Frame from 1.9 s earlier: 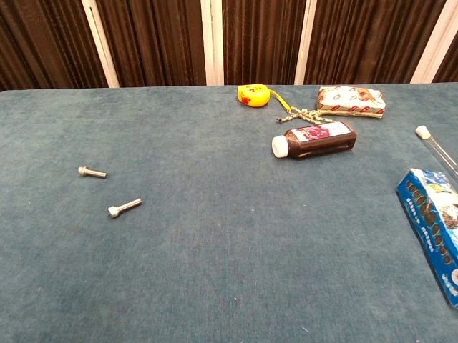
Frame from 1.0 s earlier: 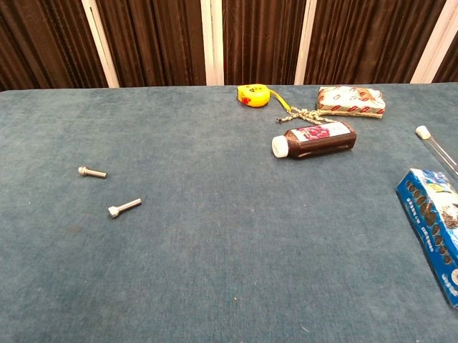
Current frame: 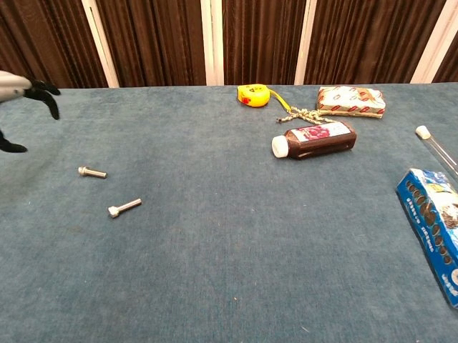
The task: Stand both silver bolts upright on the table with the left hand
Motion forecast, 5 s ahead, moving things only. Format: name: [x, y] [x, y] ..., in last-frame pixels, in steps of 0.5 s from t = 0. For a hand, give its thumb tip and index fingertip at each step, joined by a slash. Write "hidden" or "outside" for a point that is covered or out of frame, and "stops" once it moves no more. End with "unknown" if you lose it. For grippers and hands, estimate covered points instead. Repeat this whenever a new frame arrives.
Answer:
silver bolt: [92, 172] [92, 172] [92, 172] [92, 172] [91, 173] [90, 174] [96, 171] [102, 164] [97, 161] [93, 162] [92, 164]
left robot hand: [26, 150]/[57, 118] [72, 171]/[96, 147] [93, 176]/[107, 160] [98, 181]/[108, 168] [100, 183]/[106, 173] [99, 182]/[104, 176] [102, 178]/[105, 171] [95, 162]/[96, 156] [93, 158]/[93, 153] [92, 158]/[96, 150] [97, 160]/[111, 139]

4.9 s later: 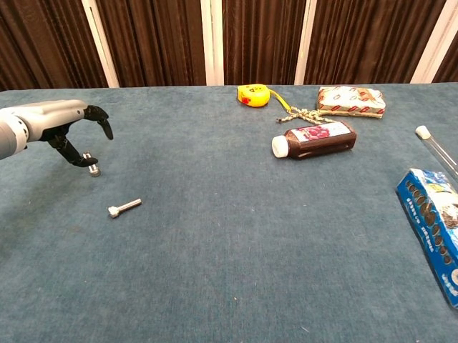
left robot hand: [97, 161]/[111, 139] [97, 158]/[109, 138] [114, 173]/[124, 155] [123, 198]/[132, 178] [124, 210]/[133, 190] [131, 215]/[137, 201] [136, 216]/[140, 206] [132, 215]/[135, 205] [131, 215]/[133, 205] [135, 215]/[137, 205] [136, 206]/[139, 198]

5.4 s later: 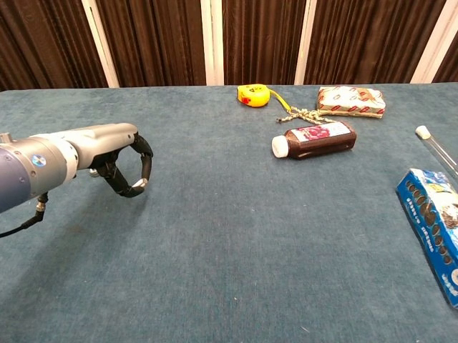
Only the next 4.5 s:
silver bolt: [138, 186] [148, 180] [149, 186] [144, 193] [142, 195] [145, 198] stops
left robot hand: [142, 189]/[144, 182] [153, 181]/[152, 175] [153, 185]/[152, 179] [147, 190]/[148, 184] [142, 189]/[145, 184] [141, 190]/[153, 180] [147, 163]/[170, 138] outside outside outside

